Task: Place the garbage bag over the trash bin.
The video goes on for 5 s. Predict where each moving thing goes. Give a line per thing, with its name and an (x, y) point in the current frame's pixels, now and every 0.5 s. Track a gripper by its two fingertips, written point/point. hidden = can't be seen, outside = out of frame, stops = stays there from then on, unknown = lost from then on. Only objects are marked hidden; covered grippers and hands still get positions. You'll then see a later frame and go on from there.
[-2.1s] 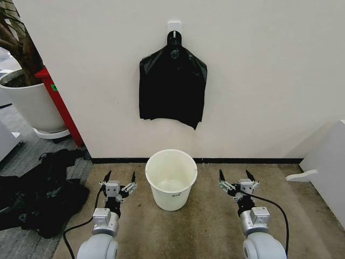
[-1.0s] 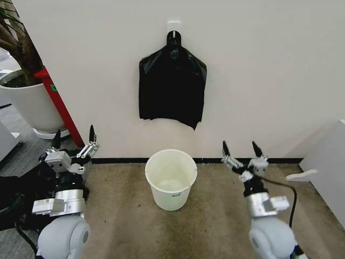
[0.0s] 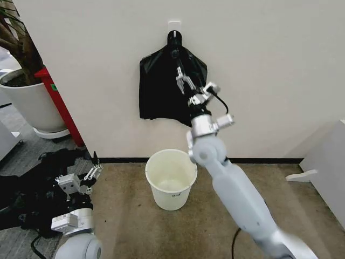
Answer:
black garbage bag: (172, 85) (172, 85) (172, 85) (173, 85) (174, 85) (173, 85) (173, 86) (172, 87) (171, 90) (169, 92) (169, 92)
robot's left gripper: (65, 162)/(93, 154) (65, 165)/(92, 156) (61, 166)/(88, 156) (59, 164)/(87, 155) (59, 165)/(87, 156) (59, 166)/(87, 156) (56, 167)/(84, 157) (52, 169)/(82, 159) (54, 169)/(84, 159) stops
robot's right gripper: (193, 70)/(180, 59) (178, 59)/(168, 41) (173, 57)/(162, 41) (176, 59)/(165, 44) (178, 52)/(172, 44) (176, 51)/(176, 50) (167, 83)/(166, 83) (162, 101)/(162, 101) (161, 119)/(161, 119) (156, 134)/(156, 134) (155, 146)/(155, 146)

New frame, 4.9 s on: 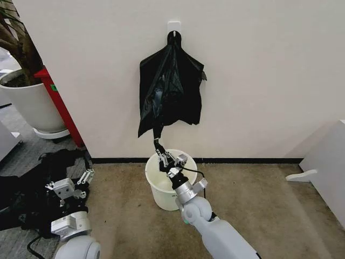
robot's left gripper: (55, 168)/(84, 159) (54, 163)/(83, 154) (54, 156)/(84, 149) (55, 159)/(85, 152) (82, 133)/(111, 137) (111, 104)/(133, 115) (141, 94)/(159, 106) (148, 95)/(165, 105) (154, 95)/(166, 101) (160, 97)/(162, 98) (158, 95)/(158, 95)
robot's right gripper: (155, 143)/(155, 143) (159, 143)/(158, 143) (175, 139)/(166, 144) (188, 141)/(168, 153) (194, 133)/(172, 145) (193, 133)/(172, 144) (197, 132)/(175, 142) (200, 132)/(178, 142) (198, 133)/(176, 144) (199, 134)/(178, 144) (196, 121)/(173, 131)

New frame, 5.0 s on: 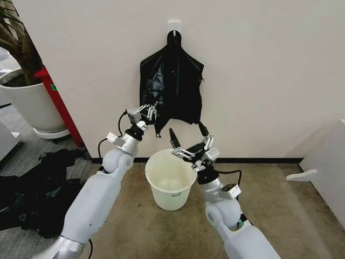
black garbage bag: (170, 89) (170, 89) (170, 89) (170, 90) (170, 90) (169, 90) (169, 90) (168, 91) (167, 91) (163, 93) (157, 103)
robot's left gripper: (158, 96)/(158, 96) (155, 95)/(155, 95) (156, 94)/(156, 94) (153, 93)/(153, 93) (149, 92)/(149, 92) (146, 92)/(146, 92) (142, 93)/(142, 93) (140, 92)/(140, 92) (136, 92)/(136, 92) (128, 89)/(128, 89) (117, 98)/(117, 98)
robot's right gripper: (194, 119)/(171, 130) (171, 106)/(154, 112) (166, 101)/(152, 101) (179, 105)/(163, 104) (181, 108)/(163, 109) (180, 106)/(169, 107) (174, 108)/(172, 109) (177, 109)/(172, 110) (172, 111)/(172, 111) (176, 107)/(176, 107) (186, 125)/(185, 125)

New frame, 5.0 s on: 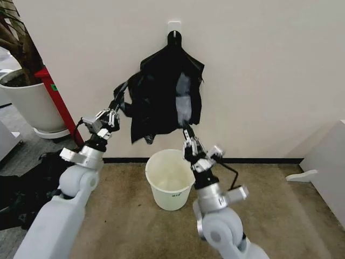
black garbage bag: (157, 101) (153, 139) (169, 145) (172, 155) (172, 164) (168, 170) (167, 175) (169, 176) (170, 179) (167, 179) (167, 179)
robot's left gripper: (118, 97)/(119, 97) (125, 112)/(125, 112) (146, 121)/(146, 121) (152, 139)/(152, 139) (149, 160)/(149, 160) (135, 170)/(135, 170) (132, 178)/(132, 178) (137, 184)/(137, 184) (135, 184)/(135, 185) (118, 186)/(127, 189) (106, 181)/(127, 186)
robot's right gripper: (185, 122)/(185, 122) (190, 132)/(190, 132) (194, 126)/(194, 126) (195, 150)/(195, 150) (198, 179)/(198, 179) (196, 186)/(196, 185) (197, 197)/(197, 197) (202, 192)/(202, 192) (204, 195)/(204, 195) (204, 196)/(195, 197) (209, 190)/(188, 192)

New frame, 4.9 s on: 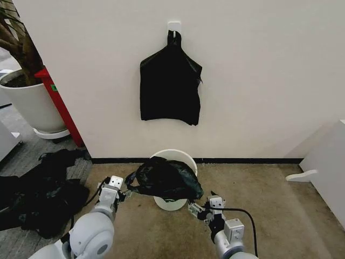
white plastic trash bin: (171, 179) (171, 179) (171, 179) (171, 179) (171, 179) (172, 178) (173, 177) (182, 184) stops
robot's left gripper: (109, 181)/(128, 185) (114, 183)/(133, 191) (122, 158)/(142, 163) (109, 152)/(130, 153) (108, 154)/(129, 154) (105, 156)/(126, 157) (108, 157)/(129, 157) (113, 160)/(134, 161) (115, 163)/(136, 164) (117, 166)/(137, 166) (116, 167)/(136, 166)
robot's right gripper: (208, 192)/(190, 194) (208, 186)/(187, 189) (206, 160)/(185, 160) (196, 145)/(179, 147) (197, 149)/(184, 154) (191, 154)/(186, 156) (195, 158)/(194, 158) (205, 182)/(204, 181) (208, 180)/(204, 177) (194, 161)/(180, 159) (195, 164)/(178, 164)

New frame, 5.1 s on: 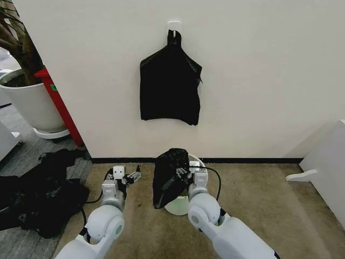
black garbage bag: (171, 176) (171, 176) (171, 176) (171, 176) (171, 176) (170, 174) (167, 173) (170, 165) (171, 162) (171, 161) (170, 159)
white plastic trash bin: (181, 183) (181, 183) (181, 183) (181, 183) (181, 183) (179, 182) (175, 179) (174, 175) (171, 171) (168, 167) (166, 163)
robot's left gripper: (117, 167)/(137, 166) (116, 166)/(136, 165) (130, 166)/(150, 165) (143, 165)/(161, 164) (151, 166)/(166, 166) (157, 169)/(163, 169) (154, 165)/(155, 165) (150, 161)/(151, 161) (151, 157)/(151, 157) (150, 153)/(151, 153) (144, 142)/(144, 142)
robot's right gripper: (195, 165)/(180, 164) (186, 165)/(182, 165) (186, 160)/(186, 160) (184, 159)/(184, 159) (184, 158)/(184, 158) (184, 158)/(184, 158) (184, 158)/(184, 158) (197, 151)/(197, 151) (210, 155)/(210, 155) (208, 163)/(208, 163) (198, 179)/(198, 179)

